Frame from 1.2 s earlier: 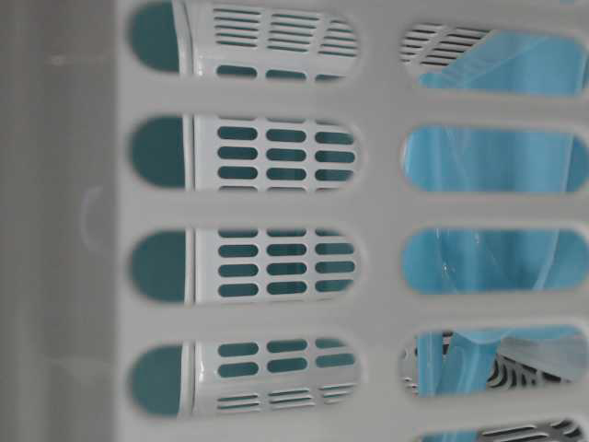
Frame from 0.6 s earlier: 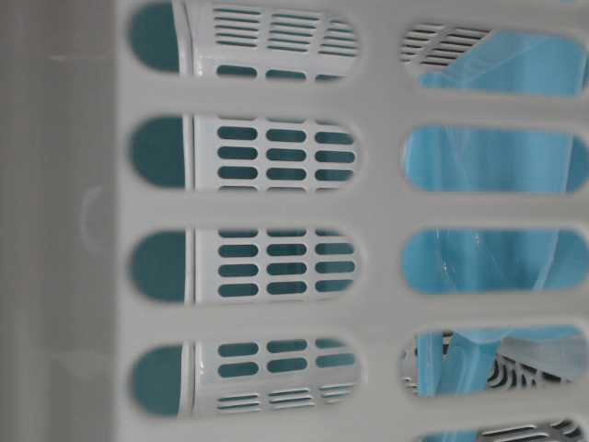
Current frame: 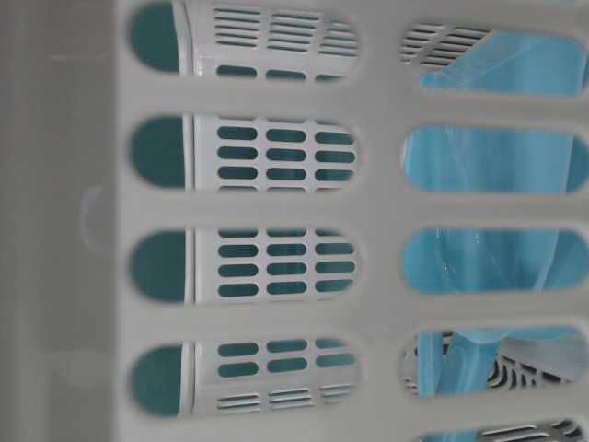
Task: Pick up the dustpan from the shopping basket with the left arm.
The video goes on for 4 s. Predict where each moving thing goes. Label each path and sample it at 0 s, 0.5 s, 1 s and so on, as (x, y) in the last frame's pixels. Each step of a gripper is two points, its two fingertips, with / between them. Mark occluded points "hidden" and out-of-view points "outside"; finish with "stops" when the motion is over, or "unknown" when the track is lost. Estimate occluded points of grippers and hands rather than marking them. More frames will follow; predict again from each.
blue plastic dustpan: (504, 203) (504, 203) (504, 203) (504, 203) (483, 191) hidden hidden hidden hidden
black robot gripper: outside outside (377, 355)/(383, 379) (516, 402)/(537, 429) (461, 374)/(467, 392) outside outside outside outside

